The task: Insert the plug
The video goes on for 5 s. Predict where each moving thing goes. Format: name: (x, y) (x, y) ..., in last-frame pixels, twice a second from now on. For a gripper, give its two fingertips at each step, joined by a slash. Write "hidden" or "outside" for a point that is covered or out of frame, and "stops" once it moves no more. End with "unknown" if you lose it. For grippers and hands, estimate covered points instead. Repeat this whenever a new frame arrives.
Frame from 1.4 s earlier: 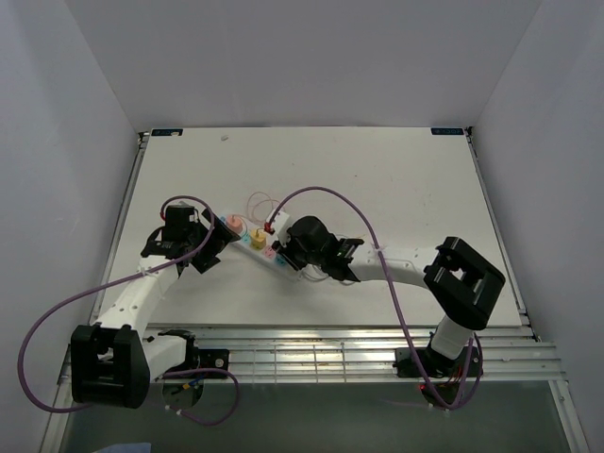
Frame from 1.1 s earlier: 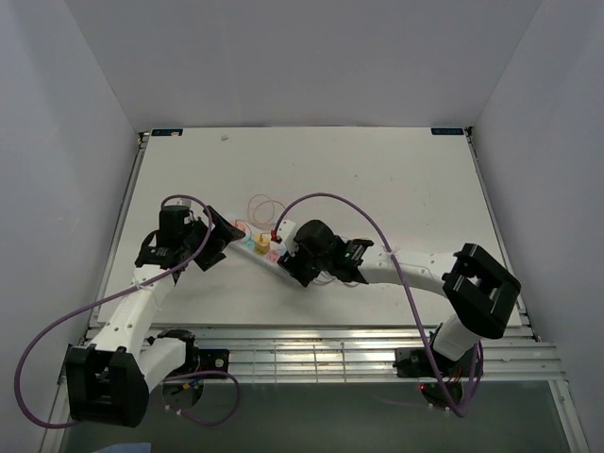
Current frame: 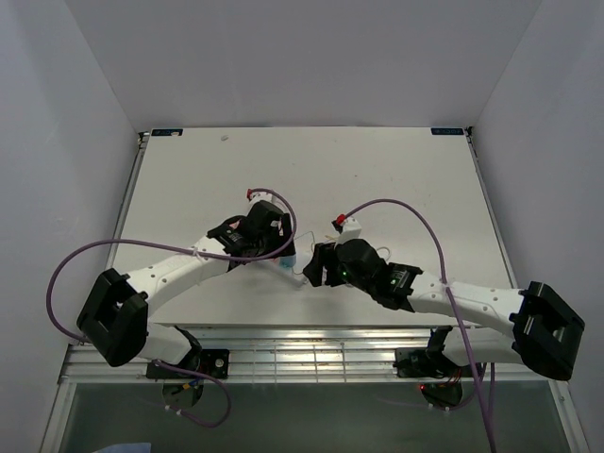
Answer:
white power strip: (265, 252) (263, 248) (262, 246) (262, 246) (262, 246) (262, 246) (259, 245) (248, 248) (239, 254) (235, 257) (232, 261)
coiled pink cable: hidden (267, 211) (265, 210) (265, 210) (265, 210) (264, 210) (261, 210) (251, 212) (243, 216) (239, 221) (236, 225)
bundle of pale cables: (350, 261) (350, 261) (350, 261) (350, 261) (349, 259) (346, 255) (341, 254) (322, 265) (311, 272) (310, 274) (310, 277)
robot's left gripper: (266, 250)/(293, 247) (278, 250)/(288, 249) (279, 250)/(287, 250) (278, 264)/(281, 264) (224, 251)/(255, 238) (214, 256)/(245, 242) (213, 256)/(243, 241) (210, 255)/(241, 240) (200, 263)/(231, 246) (200, 268)/(231, 251) (215, 274)/(243, 257)
robot's right gripper: (304, 270)/(324, 265) (310, 258)/(312, 258) (318, 245)/(319, 245) (309, 246)/(333, 239) (282, 244)/(301, 237) (286, 237)/(292, 236) (283, 240)/(285, 240) (263, 253)/(265, 253) (252, 260)/(254, 260) (249, 267)/(252, 267) (245, 277)/(262, 269)

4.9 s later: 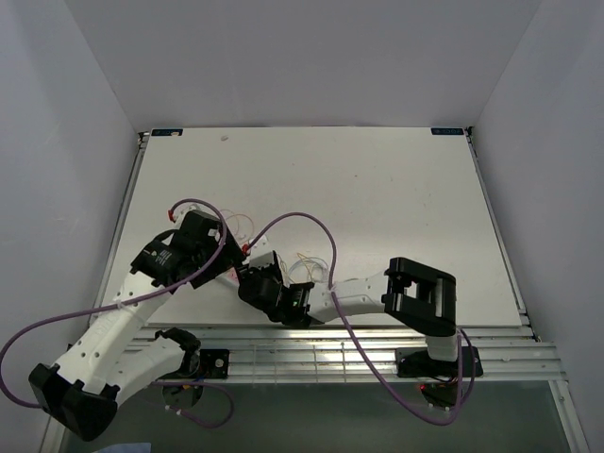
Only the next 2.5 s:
robot's left gripper: (212, 273)/(241, 256) (176, 263)/(196, 236) (173, 264)/(186, 240) (183, 269)/(193, 250) (160, 245)/(177, 217) (132, 221)/(158, 195)
robot's right gripper: (243, 275)/(261, 267) (247, 304)/(259, 289) (247, 282)/(259, 268) (241, 277)/(247, 270) (241, 279)/(261, 254) (322, 224)/(354, 212)

